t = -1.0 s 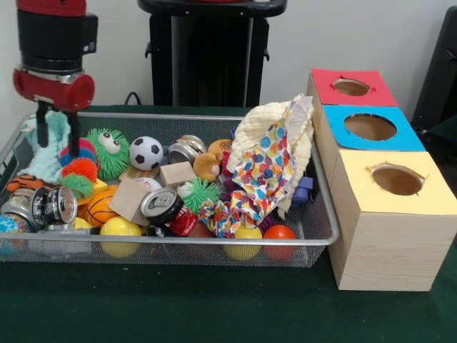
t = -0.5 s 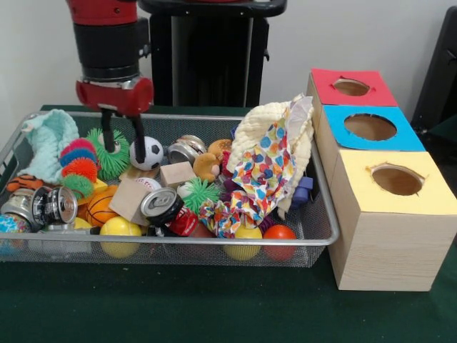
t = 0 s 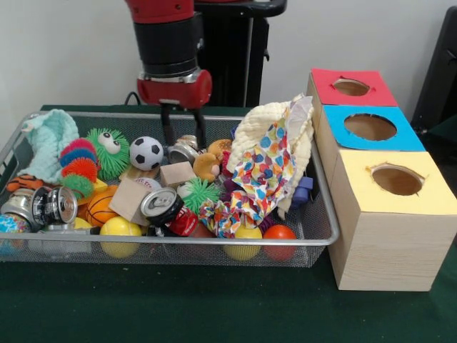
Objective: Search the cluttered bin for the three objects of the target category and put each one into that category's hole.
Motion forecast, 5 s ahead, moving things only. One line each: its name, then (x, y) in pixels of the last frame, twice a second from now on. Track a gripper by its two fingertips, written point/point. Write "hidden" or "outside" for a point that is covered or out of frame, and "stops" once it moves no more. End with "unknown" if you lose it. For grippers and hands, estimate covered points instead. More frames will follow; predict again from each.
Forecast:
cream knitted cloth: (271, 149) (272, 149) (273, 149) (270, 142) (262, 144) (250, 146) (235, 146) (225, 145) (201, 142) (187, 139) (177, 134)
colorful polka-dot cloth: (267, 168) (267, 168) (268, 170) (244, 161) (228, 162) (196, 166) (180, 168) (171, 169) (158, 169) (153, 164) (149, 160)
small soccer ball: (146, 153) (146, 153) (145, 153) (140, 153) (134, 154) (132, 161) (122, 166) (118, 166) (97, 161) (85, 158) (70, 154)
green puffer ball with eyes: (107, 153) (107, 153) (107, 153) (106, 153) (103, 153) (102, 152) (102, 149) (99, 148) (94, 146) (93, 147) (95, 151)
multicolored spiky caterpillar: (79, 168) (79, 168) (79, 168) (79, 168) (78, 168) (76, 166) (76, 166) (76, 166) (66, 165) (58, 164) (47, 166)
small basketball: (106, 207) (106, 207) (106, 207) (106, 207) (102, 207) (91, 209) (79, 205) (73, 202) (57, 197) (51, 196) (50, 196)
white baseball: (146, 194) (146, 194) (146, 194) (146, 194) (142, 194) (129, 199) (113, 207) (108, 208) (95, 212) stops
small wooden block: (177, 174) (177, 174) (177, 174) (175, 175) (168, 177) (155, 180) (139, 184) (130, 186) (120, 189) stops
crushed silver can: (186, 151) (186, 151) (186, 151) (178, 149) (169, 150) (155, 147) (138, 148) (127, 146) (114, 141) (114, 143) (106, 141)
crushed black soda can: (54, 205) (54, 205) (54, 205) (54, 205) (53, 205) (47, 204) (35, 214) (28, 212) stops
brown plush bear: (213, 160) (213, 160) (212, 160) (206, 161) (195, 162) (177, 166) (161, 169) (151, 171) (131, 169) (119, 168) (114, 168)
blue toy brick: (300, 191) (300, 191) (300, 192) (298, 193) (298, 212) stops
gripper: (188, 150)/(165, 148) (252, 133)/(228, 132) (262, 152)/(239, 150) (238, 156)/(217, 151) (218, 161)/(197, 155) (188, 174)/(169, 167) (171, 182)/(153, 176) (161, 179)/(141, 174) (137, 178)/(115, 172) (124, 173)/(101, 166) (108, 168)/(86, 161)

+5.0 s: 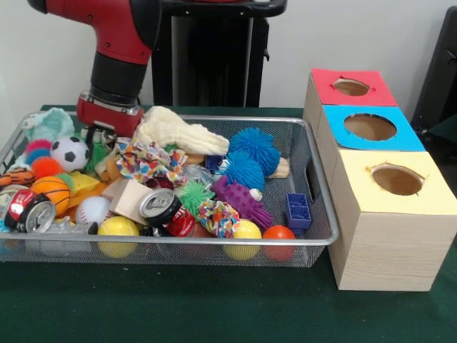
cream knitted cloth: (177, 134) (154, 136) (154, 142) stops
colorful polka-dot cloth: (149, 160) (118, 159) (80, 157) (64, 153) (58, 148) stops
small soccer ball: (70, 154) (39, 143) hidden (0, 199) stops
green puffer ball with eyes: (95, 151) (74, 146) (94, 145) (99, 144) stops
multicolored spiky caterpillar: (47, 166) (29, 168) (13, 174) (19, 174) (21, 173) stops
small basketball: (50, 196) (51, 198) (54, 199) (59, 198) stops
brown plush bear: (114, 168) (89, 182) (86, 190) stops
mint knitted cloth: (44, 138) (46, 139) (50, 141) stops
gripper: (112, 169)/(89, 162) (76, 166)/(51, 158) (22, 166)/outside (4, 157)/outside outside outside (33, 76)/(13, 68) (117, 118)/(96, 115) (181, 133)/(156, 133) (222, 142)/(197, 143) (247, 170)/(223, 172)

